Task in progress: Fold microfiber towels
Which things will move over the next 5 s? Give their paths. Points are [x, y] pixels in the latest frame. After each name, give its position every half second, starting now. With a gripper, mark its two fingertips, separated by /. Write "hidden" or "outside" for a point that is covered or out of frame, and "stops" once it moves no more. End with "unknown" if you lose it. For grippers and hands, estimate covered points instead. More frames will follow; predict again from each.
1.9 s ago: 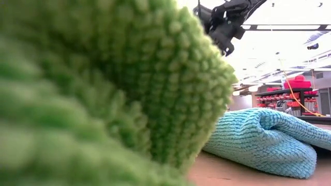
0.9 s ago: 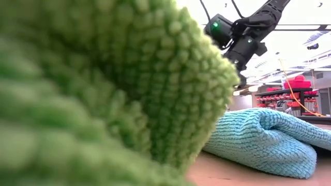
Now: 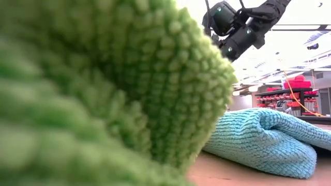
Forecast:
robot's left gripper: [181, 109]/[182, 109] [179, 111]/[179, 111] [180, 109]/[180, 109] [189, 102]/[190, 103] [182, 111]/[184, 112] [178, 116]/[179, 117] stops
robot's right gripper: [185, 91]/[185, 91] [181, 104]/[185, 102] [186, 120]/[190, 115] [187, 119]/[191, 113] [187, 119]/[191, 114] [183, 98]/[188, 96] [189, 118]/[195, 115] [186, 93]/[192, 91] [197, 118]/[203, 115] [190, 98]/[195, 97] [191, 104]/[196, 103]

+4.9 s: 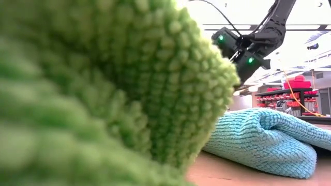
robot's left gripper: [178, 116]/[180, 117] [178, 116]/[180, 117] [178, 102]/[178, 102] [182, 87]/[179, 91] [182, 99]/[171, 114] [186, 104]/[175, 117] [182, 109]/[170, 121] [183, 119]/[172, 130] [177, 126]/[172, 130] [177, 114]/[176, 115] [179, 106]/[178, 107]
robot's right gripper: [194, 117]/[199, 115] [192, 97]/[195, 100] [198, 107]/[201, 108] [197, 109]/[201, 109] [196, 108]/[199, 108] [195, 108]/[199, 108] [195, 107]/[199, 108] [194, 106]/[198, 107] [192, 98]/[195, 100] [200, 96]/[193, 88] [201, 111]/[192, 96]

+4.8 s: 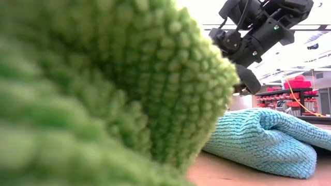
pink microfiber towel: hidden hidden hidden [208, 103] [207, 96] [206, 76] [203, 52] [199, 33] [195, 18] [189, 12] [189, 12]
robot's left gripper: [179, 107]/[178, 108] [180, 106]/[179, 106] [184, 102]/[183, 103] [187, 82]/[186, 83] [196, 68]/[200, 64] [203, 50]/[209, 42] [191, 31]/[195, 20] [194, 21]/[196, 3] [193, 14]/outside [192, 3]/outside [194, 10]/outside
robot's right gripper: [203, 99]/[194, 87] [195, 115]/[189, 99] [193, 117]/[190, 111] [207, 108]/[206, 107] [208, 95]/[208, 96] [200, 75]/[200, 77] [204, 53]/[203, 55] [194, 40]/[194, 42] [196, 14]/[196, 16] [191, 9]/[190, 11] [189, 0]/[189, 3]

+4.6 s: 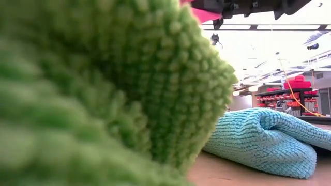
pink microfiber towel: [188, 11] [189, 12] [189, 12] [189, 12] [189, 12] [193, 14] [206, 16] [262, 16] [318, 16] [328, 20] [316, 31]
robot's left gripper: [192, 3]/outside [194, 12]/outside [202, 8]/outside outside outside outside outside outside outside outside outside
robot's right gripper: [189, 6]/[189, 8] [189, 1]/[189, 3] [190, 5]/[189, 7] [190, 10]/[189, 12] [190, 9]/[189, 12] [207, 36]/[205, 42] [243, 17]/[240, 29] [250, 27]/[249, 36] [251, 28]/[250, 36] [260, 24]/[256, 33] outside/[320, 15]

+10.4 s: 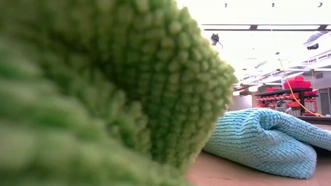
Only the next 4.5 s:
robot's left gripper: outside outside [265, 1]/outside outside [270, 6]/[271, 6] [246, 1]/[246, 1] outside outside outside outside

